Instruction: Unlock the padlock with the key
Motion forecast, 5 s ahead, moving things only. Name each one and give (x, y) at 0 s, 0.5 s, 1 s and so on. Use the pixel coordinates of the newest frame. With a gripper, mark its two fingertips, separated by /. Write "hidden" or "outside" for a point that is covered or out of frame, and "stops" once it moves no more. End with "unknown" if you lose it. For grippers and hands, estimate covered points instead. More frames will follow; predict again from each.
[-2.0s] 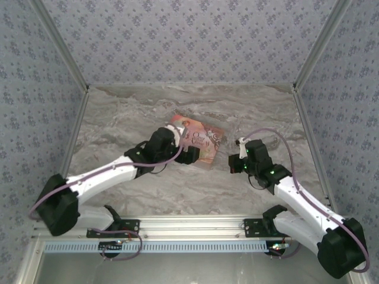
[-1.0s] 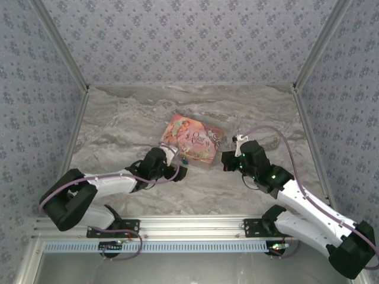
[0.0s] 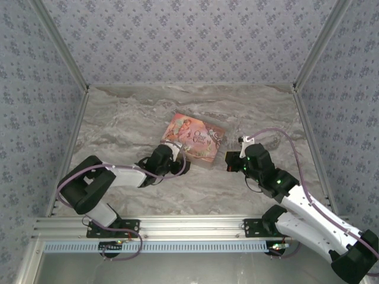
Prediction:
robot's left gripper: (178, 157)/(189, 162) (181, 157)/(191, 161) (181, 157)/(191, 161) (181, 157)/(191, 161) (183, 157)/(192, 161) (186, 158)/(192, 161) stops
robot's right gripper: (227, 153)/(227, 153) (219, 154)/(219, 154) (203, 139)/(203, 139) (203, 144)/(204, 144) stops

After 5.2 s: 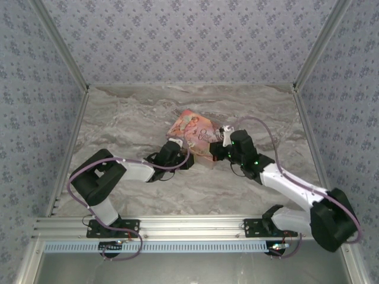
pink storybook box: (198, 138) (203, 136) (204, 135) (205, 135) (205, 134) (205, 134) (205, 133) (204, 132) (203, 131) (200, 131) (198, 130)
robot's left gripper: (190, 159)/(193, 158) (196, 159)/(199, 158) (197, 159)/(200, 158) (198, 160)/(201, 158) (199, 160)/(201, 158) (199, 159)/(201, 157) (199, 159)/(201, 157) (199, 157)/(201, 156) (199, 156)/(201, 155) stops
robot's right gripper: (210, 145)/(210, 145) (216, 165)/(216, 165) (212, 172)/(212, 172) (206, 171)/(206, 171) (205, 166)/(205, 166) (205, 163)/(205, 163) (204, 162)/(204, 162) (204, 161)/(204, 161) (203, 159)/(203, 159) stops

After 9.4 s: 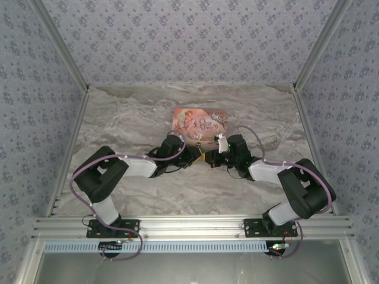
robot's left gripper: (200, 156)/(202, 154) (195, 163)/(200, 158) (185, 159)/(191, 152) (190, 154)/(192, 148) (193, 155)/(194, 149) (195, 151)/(195, 149) (194, 151)/(194, 150) (194, 151)/(194, 151) (195, 152)/(195, 151) (194, 151)/(194, 150) (192, 149)/(192, 149)
robot's right gripper: (203, 156)/(203, 156) (202, 154)/(202, 154) (199, 155)/(199, 155) (199, 155)/(199, 155) (198, 155)/(198, 155) (198, 154)/(198, 154) (198, 154)/(198, 154) (199, 154)/(199, 154) (199, 155)/(199, 155) (198, 153)/(198, 153) (196, 151)/(196, 151)

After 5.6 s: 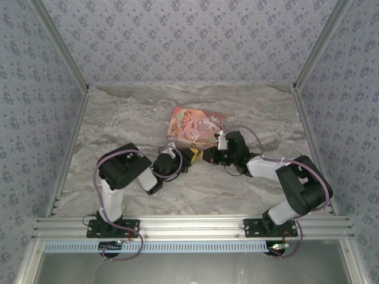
robot's right gripper: (201, 155)/(201, 155) (203, 156)/(203, 156) (202, 156)/(202, 156) (202, 157)/(202, 158) (201, 157)/(201, 157) (200, 156)/(200, 156) (202, 159)/(202, 159) (203, 161)/(203, 161) (204, 168)/(204, 168) (206, 162)/(206, 162) (204, 160)/(204, 160)

